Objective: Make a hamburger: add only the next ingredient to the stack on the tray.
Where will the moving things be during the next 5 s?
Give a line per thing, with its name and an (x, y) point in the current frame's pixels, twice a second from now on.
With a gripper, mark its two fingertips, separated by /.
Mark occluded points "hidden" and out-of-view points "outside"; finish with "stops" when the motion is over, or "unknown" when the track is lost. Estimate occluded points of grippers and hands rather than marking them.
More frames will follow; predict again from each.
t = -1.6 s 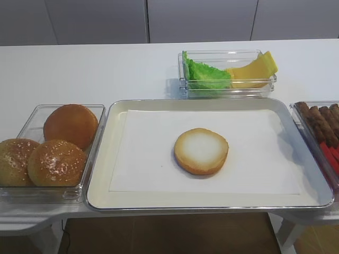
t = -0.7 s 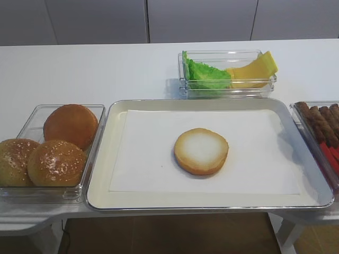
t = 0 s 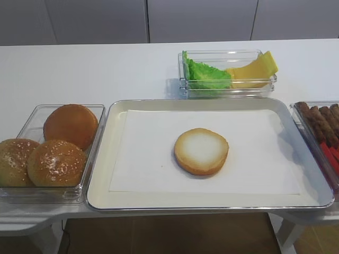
robot's right gripper: outside outside outside outside (319, 141)/outside (315, 151)/outside (319, 151)/(338, 145) (317, 150)/(336, 145) (319, 151)/(333, 147) (324, 150)/(330, 148) (325, 149)/(329, 148)

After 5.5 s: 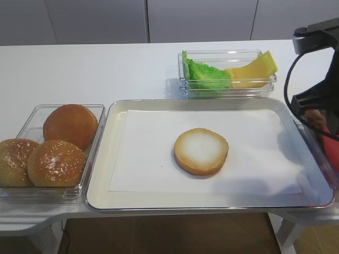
red tomato slice: (334, 149) (338, 130) (323, 95) (251, 110) (238, 118) (225, 126) (220, 130) (218, 134) (207, 144) (202, 148) (202, 148)
robot's right gripper: (336, 128)/outside outside (326, 67)/(330, 67) (242, 89)/(246, 88) (213, 106)/(216, 105) (209, 112)/(212, 110) (205, 115)/(208, 114) (200, 118)/(212, 113) (192, 123)/(215, 113) (195, 122)/(219, 111) (268, 88)/(295, 84)

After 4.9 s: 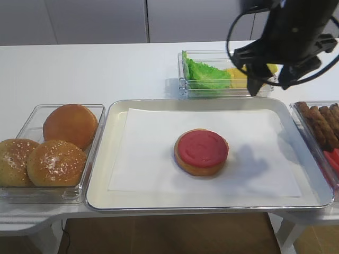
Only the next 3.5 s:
robot's right gripper: (252, 92)/(278, 86) (336, 69)/outside outside outside outside outside outside outside

